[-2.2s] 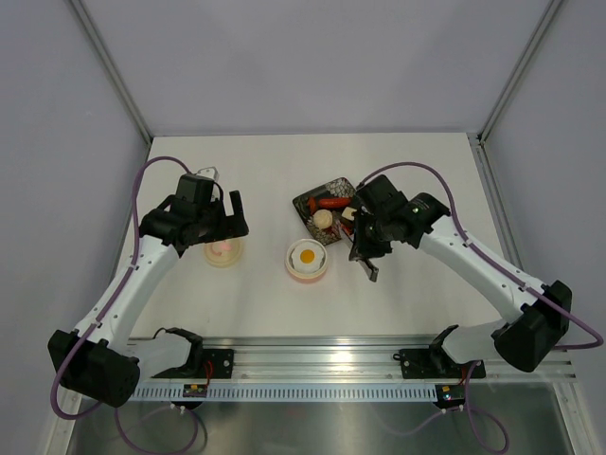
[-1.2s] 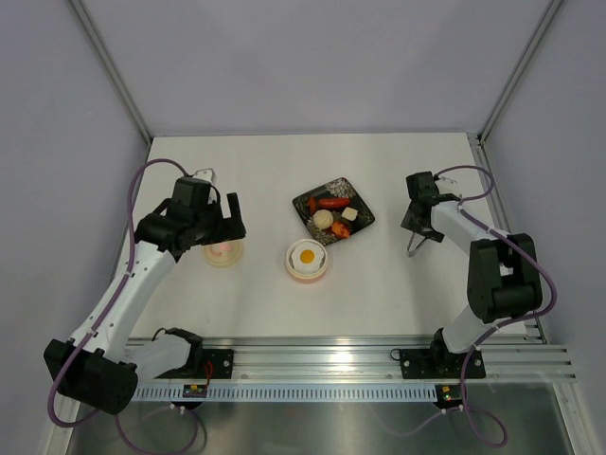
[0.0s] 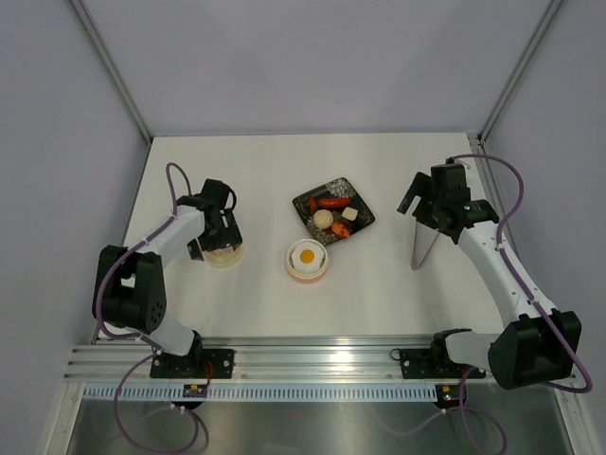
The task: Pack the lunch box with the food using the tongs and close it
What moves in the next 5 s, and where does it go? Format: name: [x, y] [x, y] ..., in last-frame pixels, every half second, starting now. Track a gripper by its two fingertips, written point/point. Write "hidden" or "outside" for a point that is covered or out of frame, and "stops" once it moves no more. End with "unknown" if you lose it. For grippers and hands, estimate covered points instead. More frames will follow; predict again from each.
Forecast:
cream lid with pink handle: [223, 249] [223, 249] [223, 249] [221, 251] [224, 250] [254, 236] [286, 248] [302, 252] [308, 254] stops
robot's left gripper: [203, 258]/[232, 248] [211, 251]/[234, 236] [212, 257]/[233, 240] [216, 255]/[231, 243] [216, 253]/[233, 245] [242, 241]/[261, 240] [277, 248]/[295, 252] [292, 254]/[310, 260] [298, 252]/[315, 258] [297, 254]/[314, 261] [297, 257]/[314, 264]
robot's right gripper: [403, 208]/[432, 222] [400, 211]/[429, 225] [399, 217]/[428, 230] [401, 218]/[430, 232] [401, 218]/[430, 232] [403, 219]/[431, 234] [404, 221]/[432, 236] [404, 224]/[432, 239] [404, 226]/[433, 241] [404, 226]/[433, 241] [395, 232]/[422, 247]

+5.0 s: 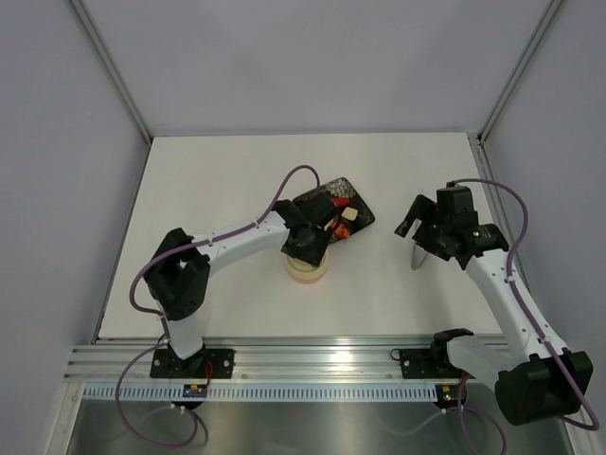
robot's left gripper: [297, 257]/[314, 264] [298, 257]/[314, 266] [298, 258]/[314, 267] [295, 259]/[314, 270] [274, 242]/[290, 245] [269, 258]/[280, 257] [274, 259]/[285, 257] stops
robot's right gripper: [397, 231]/[425, 246] [351, 262]/[374, 275] [345, 260]/[367, 276] [347, 254]/[370, 269] [338, 236]/[363, 247] [305, 242]/[327, 245] [299, 248]/[321, 251] [295, 247]/[317, 251] stops

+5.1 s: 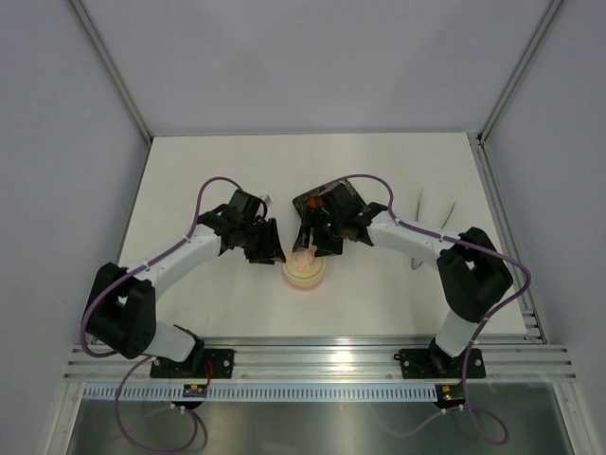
robot's right gripper: [294, 250]/[315, 254] [296, 252]/[316, 256] [294, 252]/[313, 257] [297, 250]/[318, 255] [296, 251]/[317, 256] [295, 250]/[315, 255] [295, 252]/[315, 257] [294, 256]/[312, 259] [304, 257]/[321, 249] [304, 267]/[315, 258] [310, 260]/[310, 260]

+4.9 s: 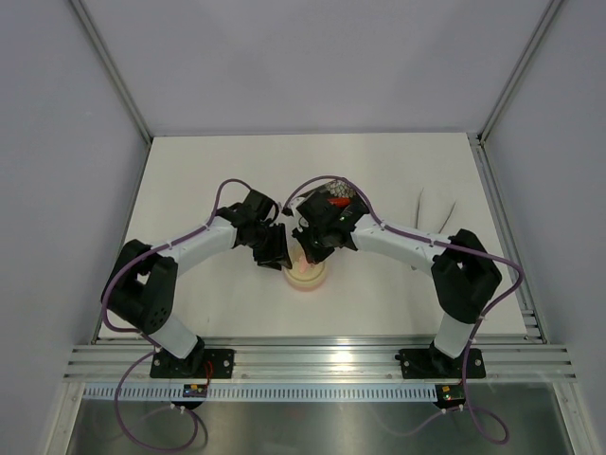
robot's left gripper: [282, 268]/[291, 266] [279, 266]/[288, 264] [278, 262]/[287, 260] [271, 257]/[281, 255] [271, 257]/[280, 255] [271, 259]/[280, 256] [271, 259]/[280, 257] [270, 260]/[279, 258] [269, 260]/[278, 258] [270, 260]/[279, 258] [275, 263]/[283, 260]
robot's right gripper: [309, 260]/[310, 259] [309, 259]/[309, 259] [307, 256]/[307, 256] [303, 256]/[303, 256] [311, 258]/[311, 258] [309, 267]/[312, 266] [295, 252]/[316, 246] [302, 275]/[315, 272] [303, 267]/[316, 263] [301, 280]/[315, 275] [302, 271]/[311, 268]

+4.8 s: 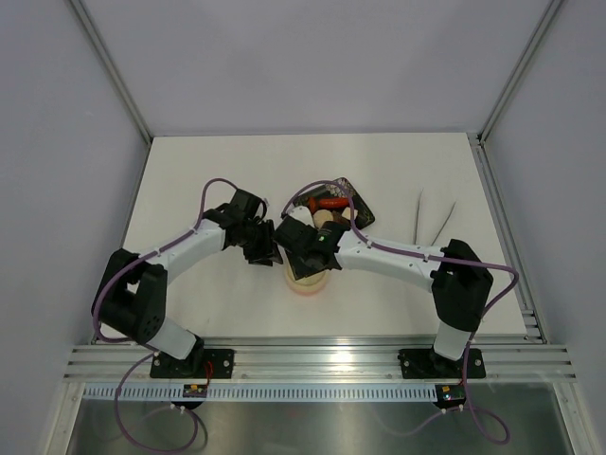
robot's left gripper: [273, 263]/[282, 261] [278, 261]/[284, 259] [286, 256]/[286, 256] [282, 273]/[282, 273] [284, 275]/[284, 275] [261, 260]/[261, 260] [248, 249]/[250, 249] stops
robot's right gripper: [300, 271]/[314, 266] [304, 269]/[307, 268] [302, 265]/[303, 265] [303, 260]/[304, 260] [307, 258]/[307, 257] [303, 260]/[333, 255] [336, 230]/[368, 232] [307, 255]/[307, 255] [313, 256]/[313, 256] [308, 254]/[308, 254] [303, 254]/[303, 254]

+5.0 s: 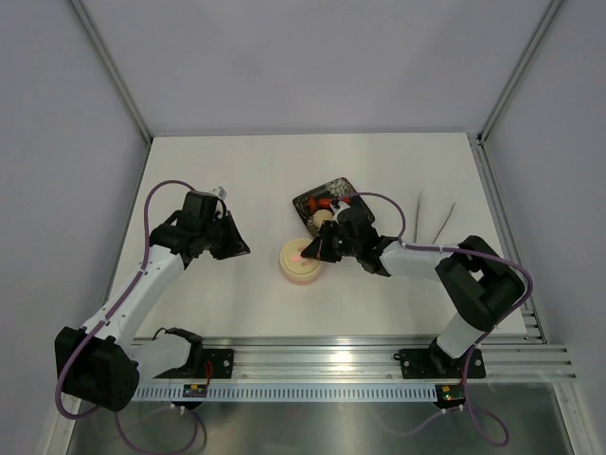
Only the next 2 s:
robot's left gripper: [247, 250]/[249, 249] [247, 249]/[249, 249] [247, 249]/[248, 248] [244, 239]/[246, 238] [226, 230]/[256, 223]
robot's right gripper: [304, 254]/[304, 254] [304, 255]/[304, 255] [304, 255]/[304, 255] [321, 235]/[331, 238] [390, 244]/[422, 259]

